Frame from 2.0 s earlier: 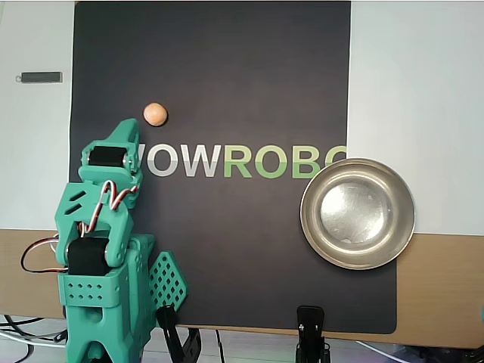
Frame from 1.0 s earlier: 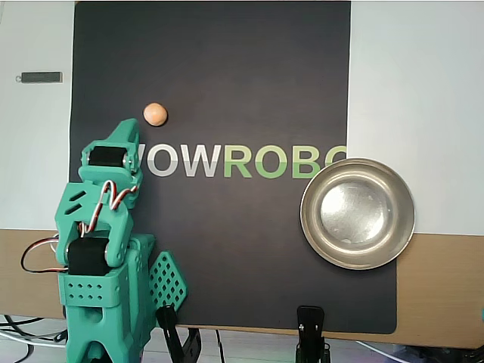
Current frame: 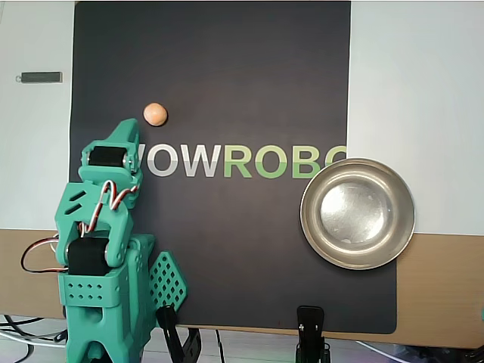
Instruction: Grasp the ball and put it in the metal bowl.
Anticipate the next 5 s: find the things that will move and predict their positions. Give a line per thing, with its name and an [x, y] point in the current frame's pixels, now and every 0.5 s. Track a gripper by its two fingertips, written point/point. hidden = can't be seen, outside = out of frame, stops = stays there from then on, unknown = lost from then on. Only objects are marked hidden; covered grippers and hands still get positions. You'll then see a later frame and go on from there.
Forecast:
teal robot gripper: [131, 126]/[132, 119] [131, 126]/[132, 119] [131, 126]/[132, 119] [131, 126]/[132, 119] [131, 126]/[132, 120] [130, 126]/[131, 120] [129, 128]/[129, 122] [128, 139]/[128, 133] [116, 152]/[116, 146] [107, 149]/[106, 143] [99, 131]/[98, 125]

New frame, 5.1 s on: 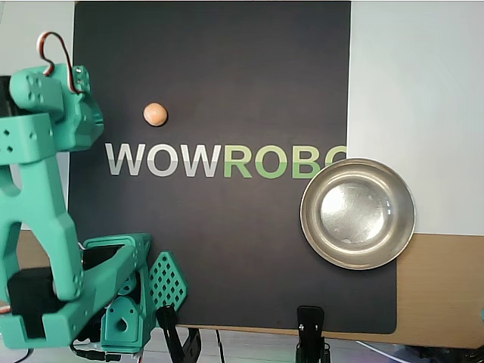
teal robot gripper: [98, 127]/[97, 121] [101, 116]/[101, 110] [104, 116]/[104, 110] [121, 113]/[121, 107] [138, 114]/[139, 108] [143, 116]/[144, 110] [146, 120]/[147, 114] [154, 117]/[156, 111] stops

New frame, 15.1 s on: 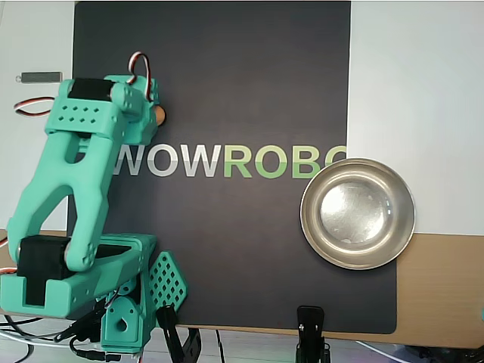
orange ball: [154, 115] [154, 115] [154, 115] [152, 117] [150, 107] [162, 101] [183, 105] [203, 108] hidden hidden hidden
teal robot gripper: [150, 126]/[154, 104] [150, 126]/[154, 104] [150, 126]/[154, 104] [149, 128]/[152, 106] [147, 118]/[150, 96] [158, 112]/[164, 90] [178, 115]/[185, 94] [197, 118]/[207, 98] [232, 140]/[247, 123] [262, 163]/[281, 148] [295, 179]/[315, 167]

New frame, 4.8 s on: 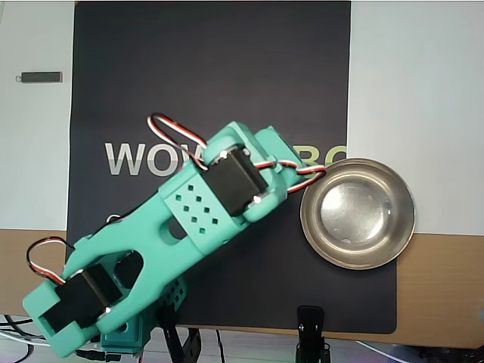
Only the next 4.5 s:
teal robot gripper: [277, 175]/[296, 162] [322, 186]/[343, 175] [353, 203]/[375, 196] [357, 209]/[379, 202] [362, 214]/[384, 207] [366, 219]/[388, 213] [366, 219]/[389, 213] stops

